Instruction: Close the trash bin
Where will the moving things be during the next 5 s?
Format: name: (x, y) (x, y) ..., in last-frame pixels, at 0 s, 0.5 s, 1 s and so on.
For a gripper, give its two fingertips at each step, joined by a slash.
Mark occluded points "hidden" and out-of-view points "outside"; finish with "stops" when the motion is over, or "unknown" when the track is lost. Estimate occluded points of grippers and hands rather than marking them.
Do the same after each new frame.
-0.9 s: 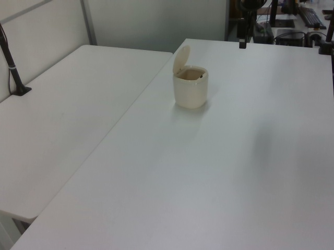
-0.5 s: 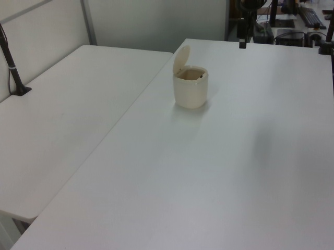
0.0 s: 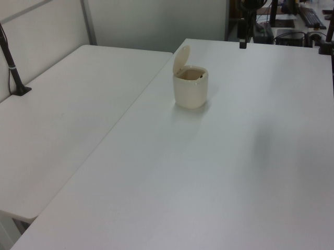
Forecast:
cream trash bin lid: (181, 59) (181, 59) (181, 59) (181, 59) (181, 59) (181, 59) (186, 66) (190, 72) stops
gripper: (249, 37)/(243, 48) (246, 45)/(246, 47) (235, 45)/(235, 45) (208, 38)/(208, 38) (184, 30)/(184, 30) (180, 40)/(180, 40) (188, 57)/(188, 57) (200, 72)/(199, 72) (199, 74)/(199, 74) (200, 73)/(200, 73) (217, 57)/(217, 57)

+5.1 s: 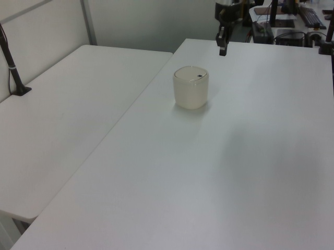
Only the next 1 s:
gripper: (223, 55)/(223, 55) (245, 53)/(244, 55) (251, 43)/(246, 55)

